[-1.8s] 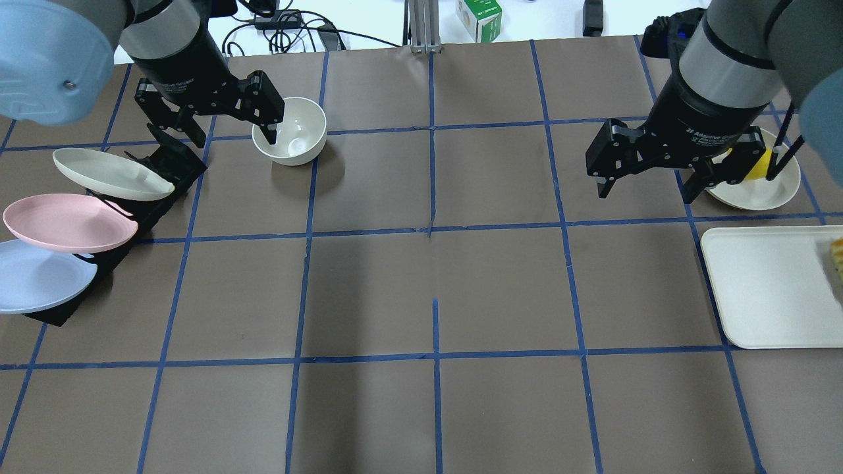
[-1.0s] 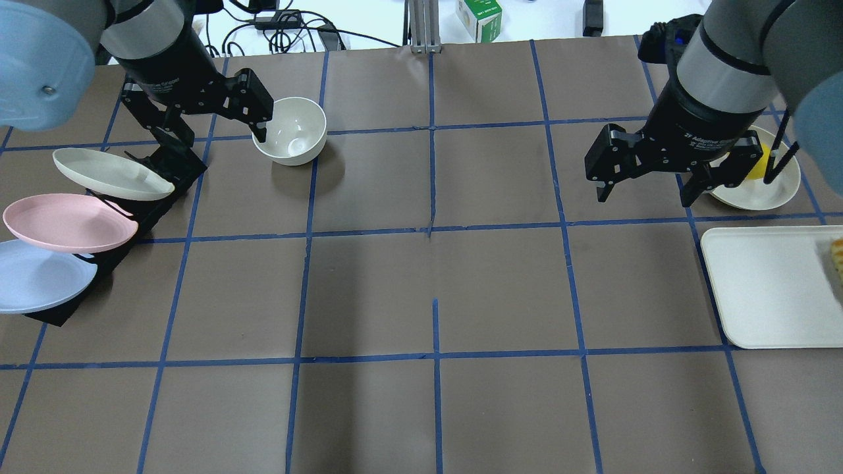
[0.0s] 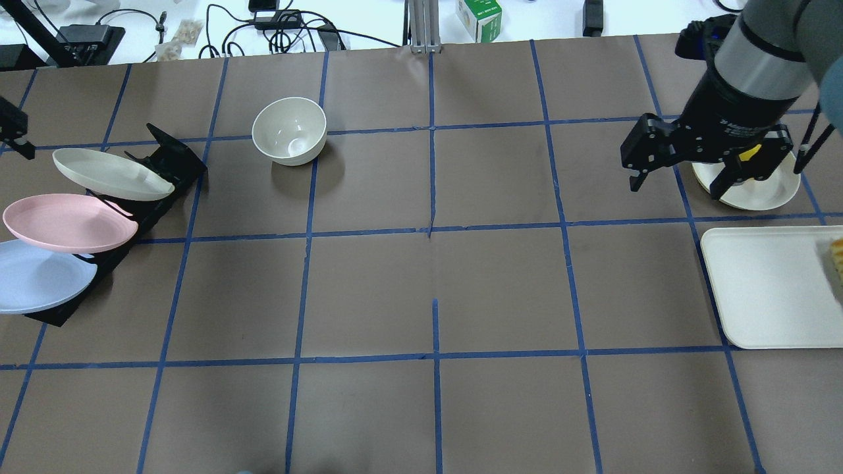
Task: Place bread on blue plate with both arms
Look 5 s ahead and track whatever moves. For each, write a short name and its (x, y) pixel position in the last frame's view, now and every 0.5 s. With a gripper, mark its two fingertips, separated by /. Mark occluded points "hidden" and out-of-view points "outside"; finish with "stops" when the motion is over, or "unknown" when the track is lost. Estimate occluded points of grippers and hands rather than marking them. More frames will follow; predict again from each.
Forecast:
blue plate: (34, 276) (34, 276) (34, 276) (34, 276) (34, 275) (32, 274) (12, 273) hidden hidden (76, 187) (258, 199)
ridged golden bread: (840, 258) (840, 258) (840, 258) (840, 258) (840, 258) (840, 258) (840, 258) (840, 258) (841, 257) (839, 255) (827, 246)
robot's left gripper: outside/(30, 155) outside outside outside outside outside outside outside outside outside (252, 167)/(252, 167)
robot's right gripper: (637, 187)/(711, 193) (742, 172)/(814, 175) (835, 189)/outside outside outside outside (842, 262)/outside (841, 265)/outside outside outside outside

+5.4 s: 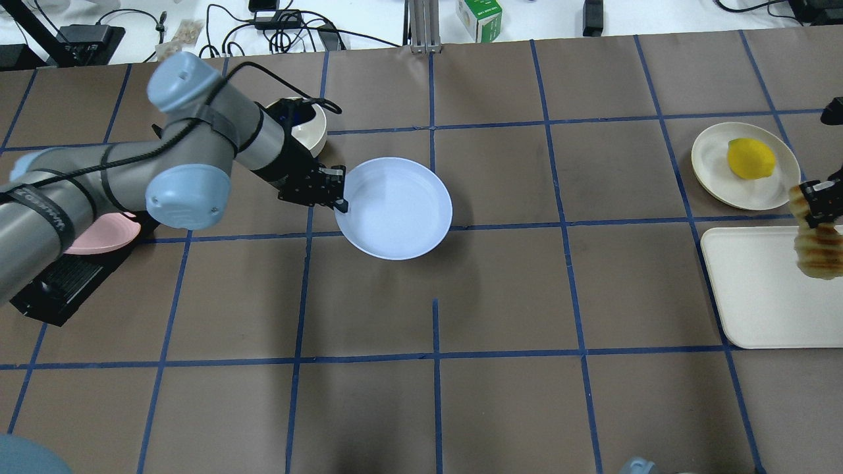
blue plate: (394, 208) (434, 235) (441, 238) stops
ridged golden bread: (818, 240) (723, 225) (620, 217) (542, 217) (474, 226) (446, 242) (441, 251) (442, 245) (445, 239) stops
robot's left gripper: (344, 207)/(344, 207) (389, 239)/(389, 239) (387, 230)/(394, 228) (336, 188)/(377, 179) (271, 153)/(327, 146) (220, 161)/(285, 159) (217, 159)/(282, 158) (214, 159)/(279, 158) (213, 161)/(278, 160) stops
robot's right gripper: (817, 220)/(824, 220) (722, 199)/(729, 199) (621, 195)/(627, 195) (545, 197)/(550, 197) (474, 207)/(479, 206) (443, 227)/(448, 227) (442, 236)/(448, 236) (426, 236)/(464, 236) (436, 199)/(486, 200) (507, 170)/(565, 175) (578, 162)/(649, 169)

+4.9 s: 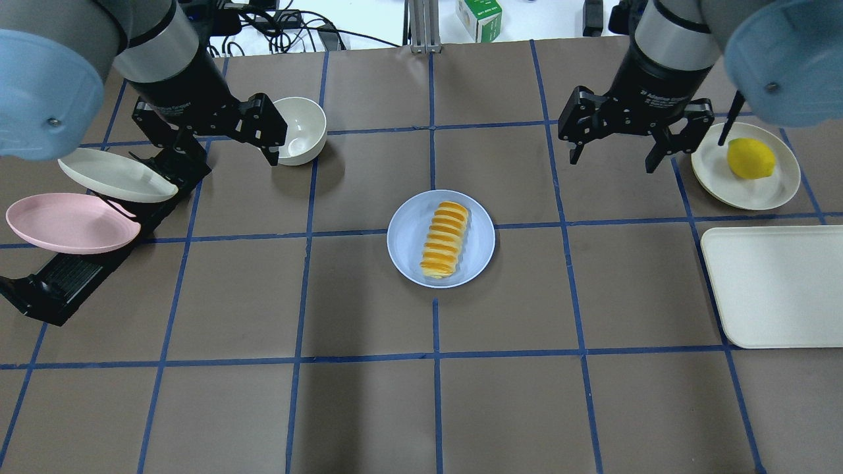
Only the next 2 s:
robot's right gripper: (574, 162)/(644, 169) (583, 165)/(656, 173) (582, 168)/(655, 174) (592, 167)/(666, 172) (593, 168)/(667, 173)

